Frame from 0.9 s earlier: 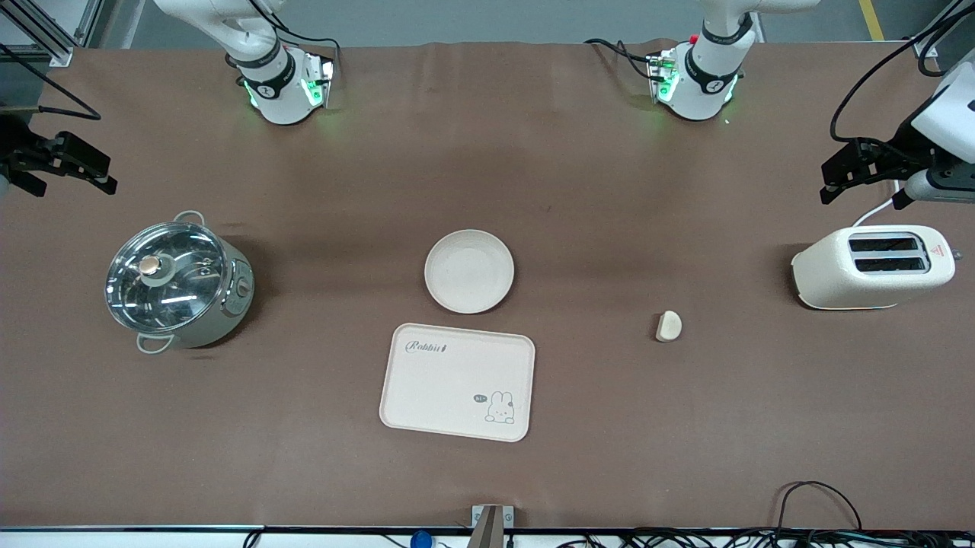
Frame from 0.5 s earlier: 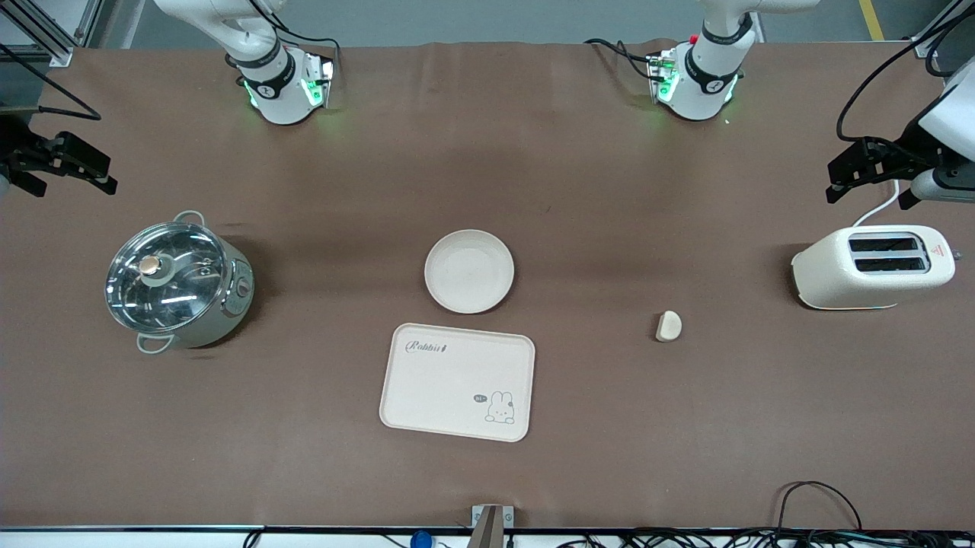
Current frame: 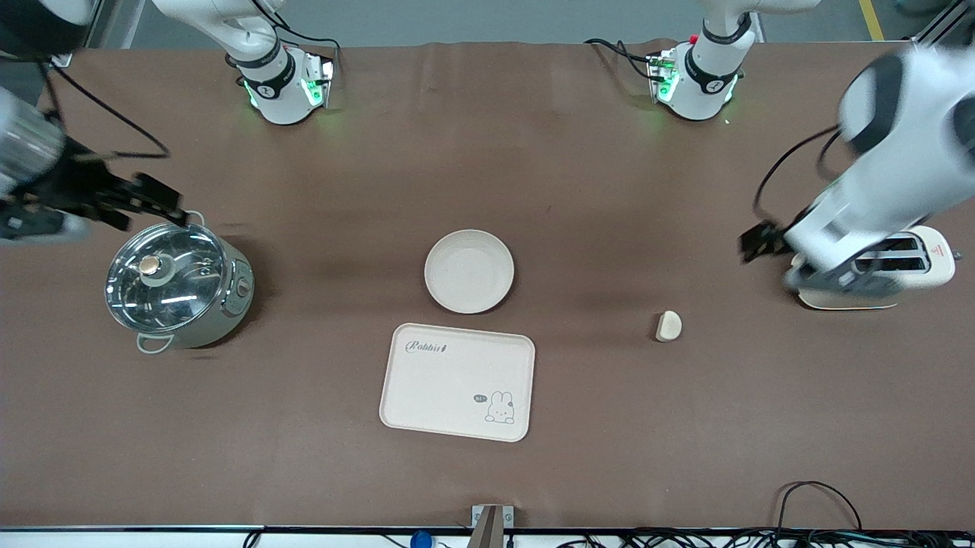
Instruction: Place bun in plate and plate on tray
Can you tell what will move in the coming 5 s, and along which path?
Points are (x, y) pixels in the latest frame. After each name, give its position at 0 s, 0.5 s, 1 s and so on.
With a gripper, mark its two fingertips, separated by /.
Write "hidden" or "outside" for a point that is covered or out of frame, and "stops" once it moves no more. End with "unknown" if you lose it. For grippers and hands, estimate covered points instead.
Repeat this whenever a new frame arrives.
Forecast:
small cream bun: (669, 326) (666, 325) (626, 314) (586, 304) (547, 293) (517, 287) (488, 281) (470, 298) (458, 326) (447, 354) (444, 369)
round cream plate: (469, 271) (469, 271) (469, 271) (469, 271) (469, 271) (469, 271) (469, 271) (466, 291) (461, 321) (455, 351) (455, 367)
robot's left gripper: (746, 260)/(801, 266) (660, 327)/(701, 334) (662, 325)/(684, 328) (646, 321)/(649, 321) (537, 285)/(541, 285) (486, 275)/(498, 271) (477, 284)/(513, 271) (468, 277)/(504, 263) (509, 300)/(551, 291) (678, 326)/(730, 329) (760, 268)/(820, 273)
robot's right gripper: (131, 225)/(184, 222) (280, 275)/(324, 273) (373, 287)/(412, 286) (417, 267)/(453, 266) (415, 271)/(444, 271) (424, 272)/(436, 272) (430, 273)/(431, 273) (430, 274)/(431, 274) (420, 286)/(421, 286) (411, 329)/(413, 329) (406, 377)/(407, 377)

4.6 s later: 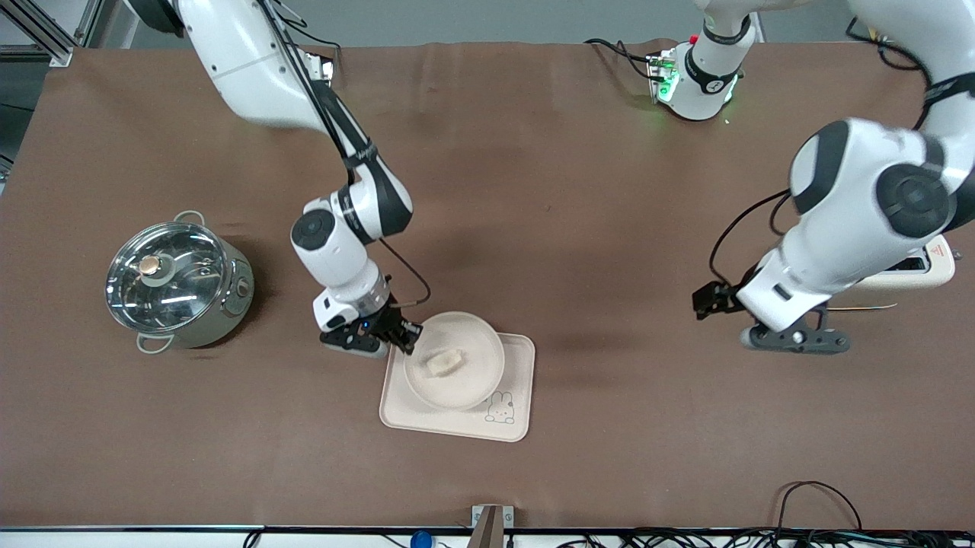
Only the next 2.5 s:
small cream bun: (443, 362) (445, 371) (446, 380) stops
round cream plate: (454, 359) (456, 369) (458, 380) stops
robot's left gripper: (701, 315)/(754, 319) (792, 241)/(857, 244) (799, 192)/(867, 194) (819, 200)/(886, 207) (832, 215)/(897, 225) (834, 216)/(900, 225)
robot's right gripper: (408, 350)/(409, 350) (409, 376)/(410, 377) (407, 373)/(418, 375) (387, 363)/(423, 372) (284, 338)/(328, 343) (96, 224)/(153, 228)

